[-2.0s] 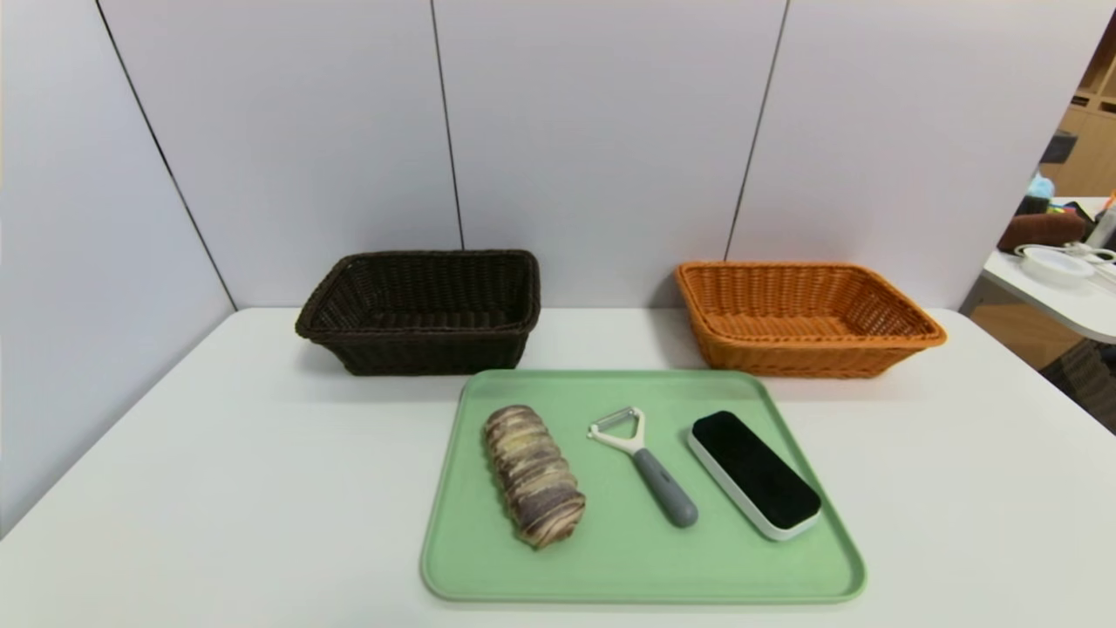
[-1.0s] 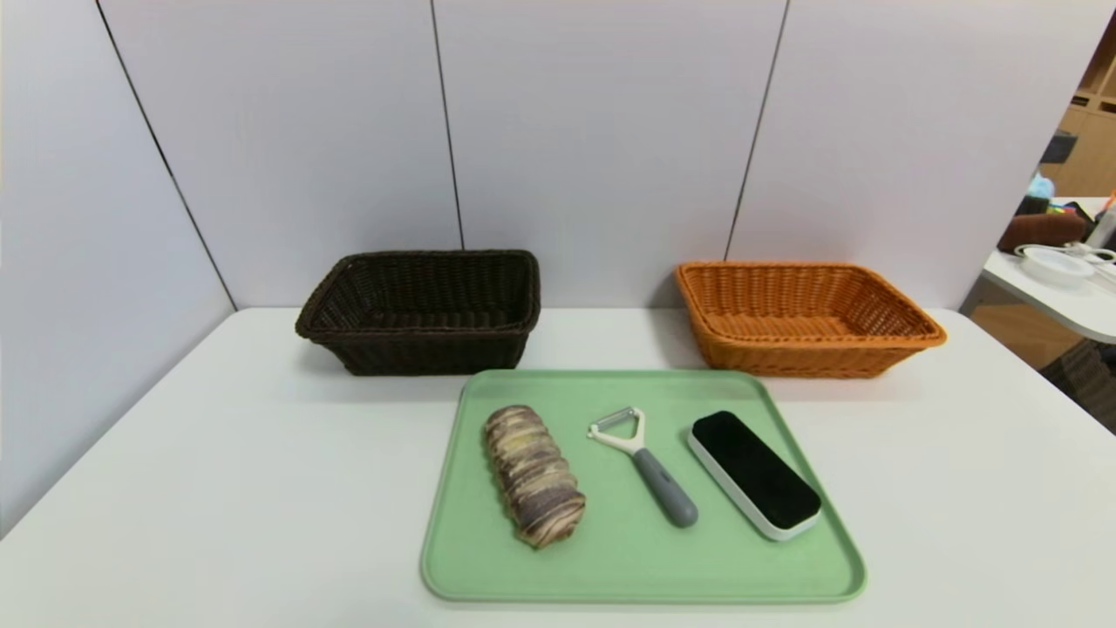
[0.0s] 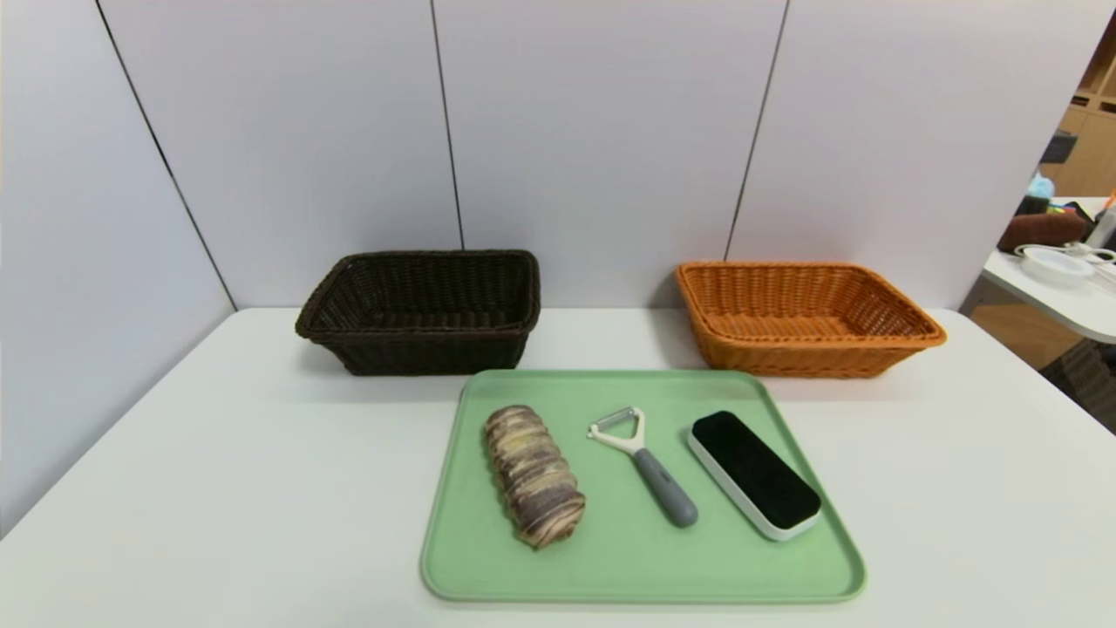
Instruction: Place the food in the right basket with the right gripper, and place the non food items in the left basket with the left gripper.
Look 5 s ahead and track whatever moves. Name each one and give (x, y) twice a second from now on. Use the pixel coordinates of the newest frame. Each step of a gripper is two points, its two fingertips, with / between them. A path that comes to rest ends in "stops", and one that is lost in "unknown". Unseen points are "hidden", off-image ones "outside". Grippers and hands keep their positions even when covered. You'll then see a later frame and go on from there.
left gripper: outside outside outside (167, 476)/(47, 450) (231, 432)/(124, 413) (295, 411)/(201, 396) (340, 423)/(252, 406) (384, 434)/(302, 416) (398, 439)/(318, 420) (385, 449)/(304, 430) (375, 464)/(291, 443)
right gripper: outside outside outside outside (1051, 502)/(1114, 457) (1002, 491)/(1066, 447) (919, 472)/(987, 431) (837, 453)/(907, 415) (790, 447)/(860, 413) (744, 458)/(816, 426) (729, 456)/(799, 427)

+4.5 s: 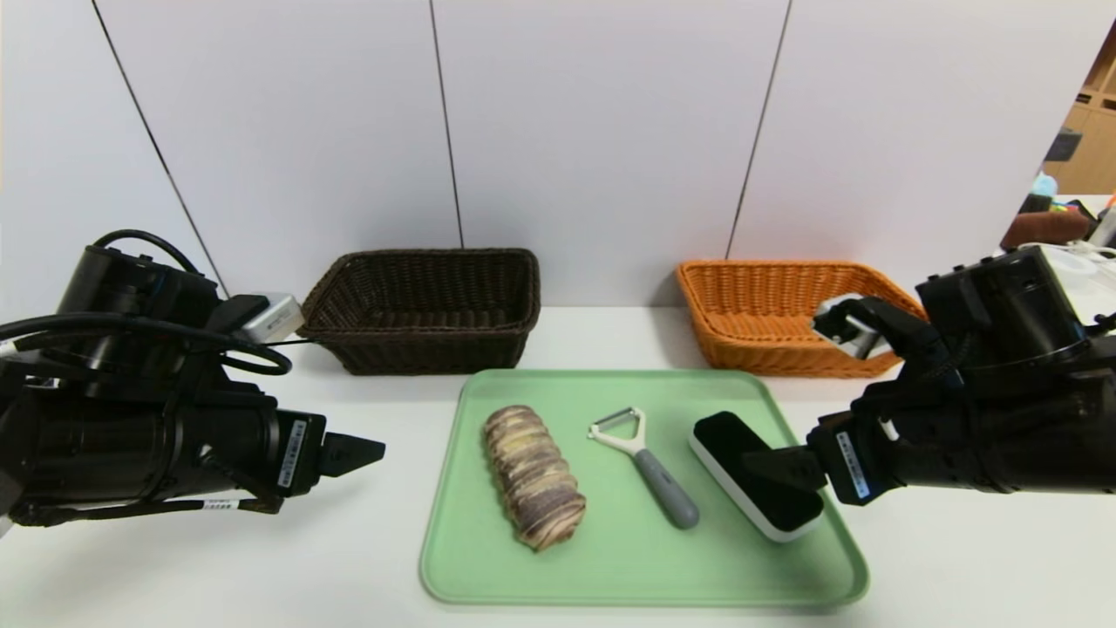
black and white eraser: (753, 475) (753, 475) (753, 475) (753, 475) (753, 475) (753, 475) (753, 475) (757, 476) (757, 479) (743, 457) (737, 442)
left gripper: (384, 450)/(303, 431) (374, 465)/(290, 444) (372, 468)/(288, 447) (371, 469)/(288, 448) (372, 469)/(288, 448) (373, 469)/(289, 448) (373, 470)/(289, 449) stops
right gripper: (741, 459)/(813, 427) (728, 456)/(798, 427) (714, 465)/(785, 436) (706, 477)/(779, 446) (701, 484)/(778, 452) (696, 484)/(776, 453) (691, 486)/(774, 454) (704, 483)/(773, 455) (712, 479)/(770, 455) (703, 452)/(761, 434) (698, 435)/(756, 419)

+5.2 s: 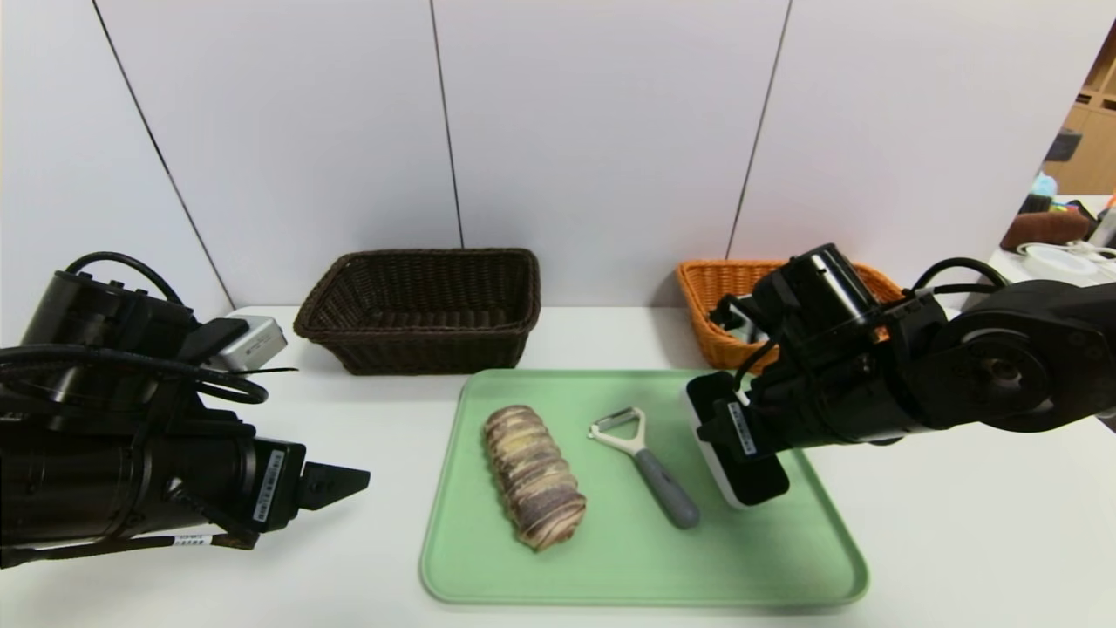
black and white eraser: (736, 440) (734, 417) (690, 342) (625, 271) (557, 242) (493, 233) (492, 241) (491, 250) (487, 258) (483, 265) (483, 306)
right gripper: (697, 433)/(755, 417) (697, 408)/(753, 394) (657, 335)/(711, 325) (594, 264)/(645, 258) (528, 237)/(578, 231) (467, 231)/(516, 222) (467, 242)/(514, 232) (466, 253)/(512, 242) (462, 263)/(508, 251) (460, 271)/(504, 258) (455, 275)/(514, 257)

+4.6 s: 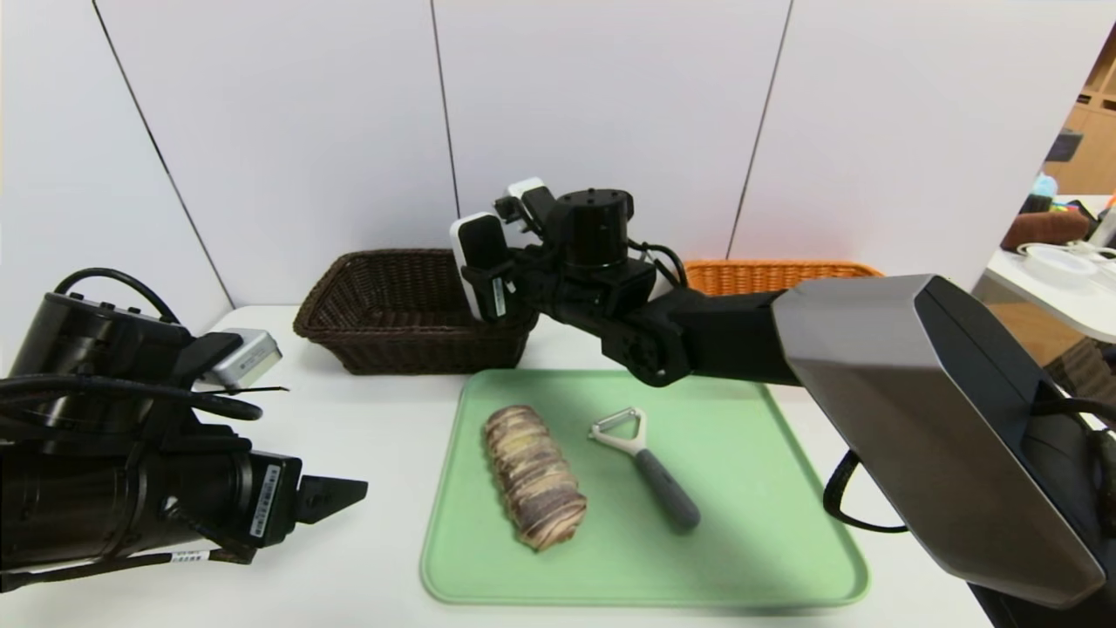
black and white eraser: (483, 267) (483, 316) stops
left gripper: (366, 490)/(281, 467) (366, 487)/(281, 464) (368, 475)/(284, 453) (370, 467)/(287, 446) (373, 461)/(289, 440) (375, 461)/(291, 440) (374, 465)/(290, 444) (375, 462)/(292, 441) (426, 445)/(348, 426) (480, 444)/(408, 426) (507, 442)/(436, 425)
right gripper: (460, 272)/(504, 260) (454, 275)/(517, 257) (458, 250)/(519, 235) (529, 229)/(588, 218) (610, 209)/(666, 202) (681, 307)/(745, 292) (730, 385)/(803, 363) (755, 449)/(833, 421) (753, 472)/(830, 442) stops

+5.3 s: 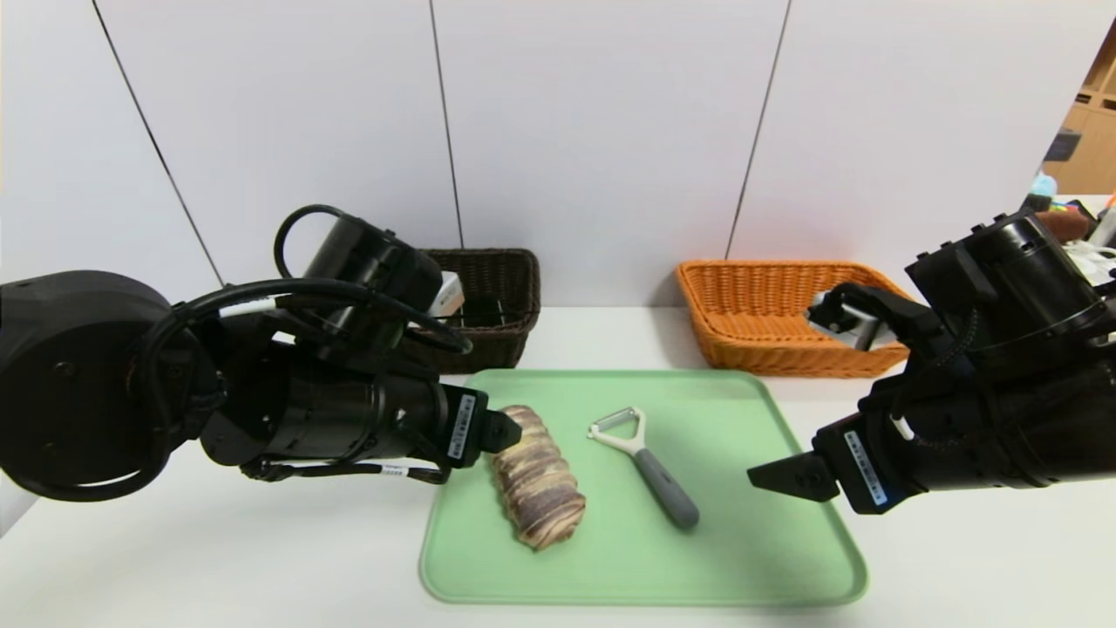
left gripper: (520, 431)/(448, 415) (588, 421)/(511, 411) (647, 427)/(563, 420) (682, 441)/(587, 433) (699, 462)/(594, 459) (696, 471)/(600, 488) (695, 474)/(615, 498) (693, 479)/(626, 499) (684, 484)/(638, 498) (673, 481)/(652, 489) (663, 460)/(642, 468)
right gripper: (748, 475)/(823, 443) (755, 473)/(830, 442) (772, 476)/(848, 445) (793, 480)/(871, 448) (814, 486)/(894, 454) (834, 499)/(917, 466) (845, 507)/(930, 474) stops

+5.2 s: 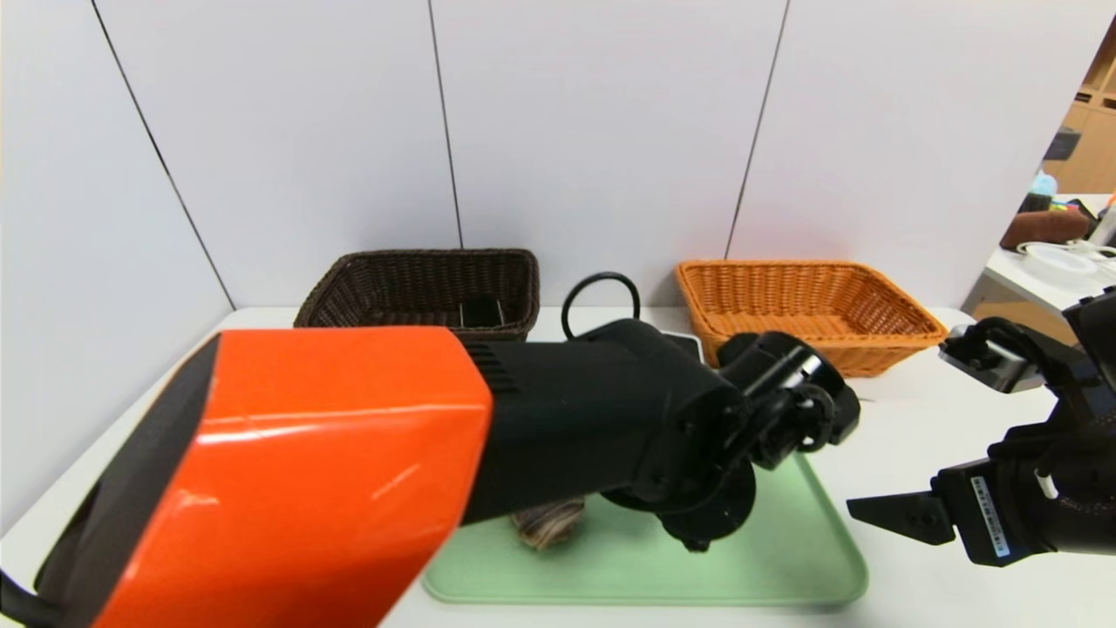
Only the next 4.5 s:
grey-handled peeler: hidden (521, 318) (493, 307) (462, 296) (431, 284) (423, 291) (424, 300) (425, 308) (428, 315) (429, 318)
left gripper: (659, 452)/(638, 459) (541, 329)/(519, 330) (504, 310)/(483, 310) (471, 299)/(452, 299) (439, 288)/(422, 288) (432, 295)/(414, 295) (435, 304)/(413, 304) (443, 303)/(400, 303) (455, 296)/(381, 297) (460, 308)/(330, 321)
right gripper: (847, 506)/(933, 473) (851, 506)/(938, 474) (853, 512)/(941, 480) (856, 519)/(945, 486) (858, 525)/(949, 492) (863, 531)/(953, 498) (863, 532)/(954, 499) (862, 526)/(953, 494) (859, 515)/(951, 485) (841, 489)/(934, 460)

